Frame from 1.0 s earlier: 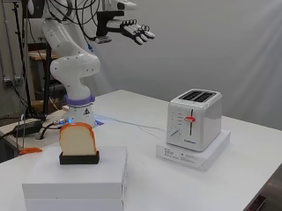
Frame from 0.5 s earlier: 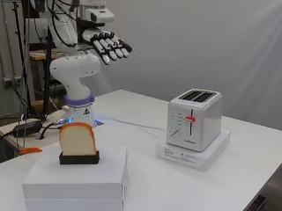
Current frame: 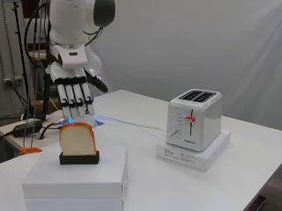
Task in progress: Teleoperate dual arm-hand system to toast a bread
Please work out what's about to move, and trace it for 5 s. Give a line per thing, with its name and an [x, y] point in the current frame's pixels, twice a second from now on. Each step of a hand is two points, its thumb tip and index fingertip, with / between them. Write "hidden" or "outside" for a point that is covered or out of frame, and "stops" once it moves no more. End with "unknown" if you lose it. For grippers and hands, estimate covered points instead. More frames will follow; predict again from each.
slice of bread with orange crust: [78, 142] [78, 142] [77, 136] [126, 113] [187, 84] [208, 77] [204, 83] [202, 91] [202, 97] [202, 98] [202, 100]
five-fingered robot hand: [106, 91]/[92, 115] [90, 106]/[86, 131] [73, 118]/[71, 132] [119, 102]/[122, 109] [180, 77]/[190, 81] [202, 71]/[214, 73] [197, 76]/[210, 79] [199, 80]/[213, 83] [199, 89]/[213, 97] [187, 118]/[188, 143] [196, 114]/[195, 136]

